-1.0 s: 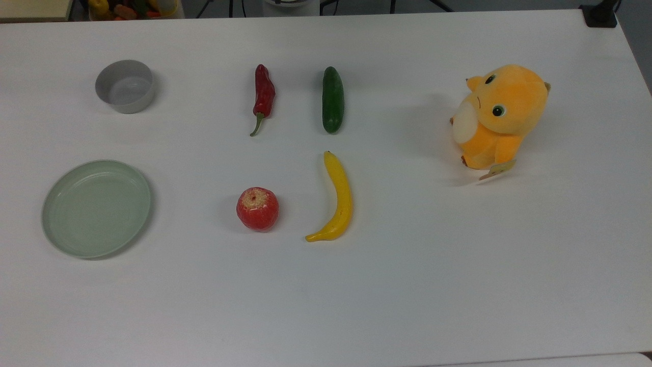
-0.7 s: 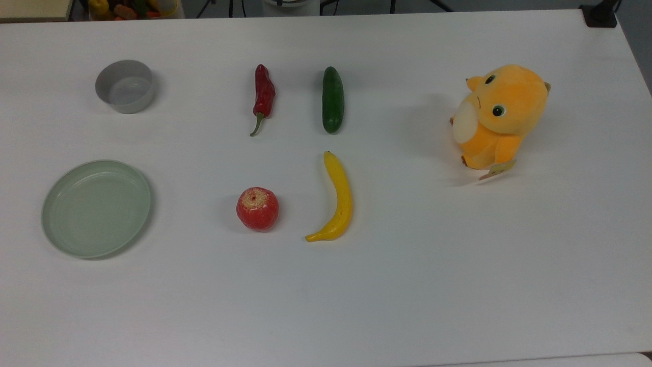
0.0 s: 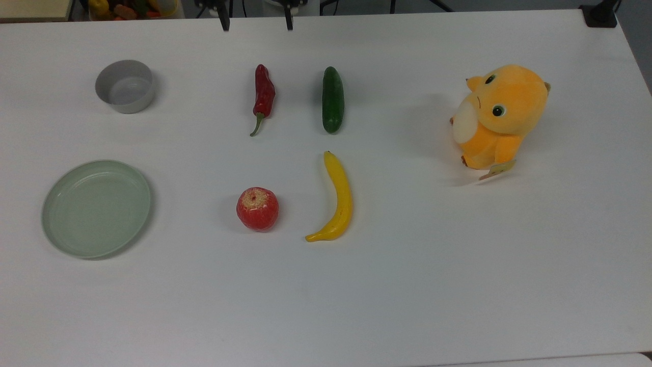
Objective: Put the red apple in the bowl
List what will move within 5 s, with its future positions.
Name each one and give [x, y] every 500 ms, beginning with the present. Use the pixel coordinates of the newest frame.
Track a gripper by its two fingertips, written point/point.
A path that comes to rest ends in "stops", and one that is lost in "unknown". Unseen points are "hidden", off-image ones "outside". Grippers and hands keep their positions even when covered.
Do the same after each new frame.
red apple: [258, 209] [258, 209] [258, 209] [258, 209] [253, 210] [254, 212] [253, 210] [227, 149] [173, 82] [125, 56] [119, 66]
black two-finger gripper: [226, 30]/[290, 30] [224, 131]/[287, 130] [223, 173]/[281, 172] [222, 199]/[276, 198] [224, 208]/[275, 206] [231, 216]/[275, 214] [231, 216]/[274, 213] [203, 152]/[252, 152] [147, 84]/[198, 87] [102, 57]/[148, 60] [97, 67]/[140, 69]

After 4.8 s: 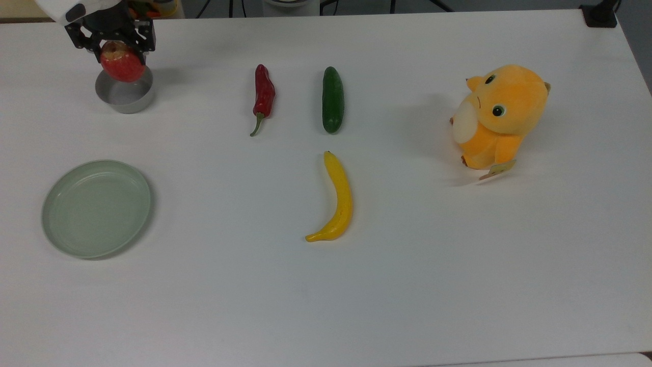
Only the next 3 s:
red apple: [122, 61] [115, 72] [118, 84] stops
black two-finger gripper: [100, 62]/[144, 64] [93, 73]/[135, 75] [98, 85]/[139, 86] [94, 84]/[141, 87] [106, 47]/[164, 48] outside [261, 21]/[324, 15]

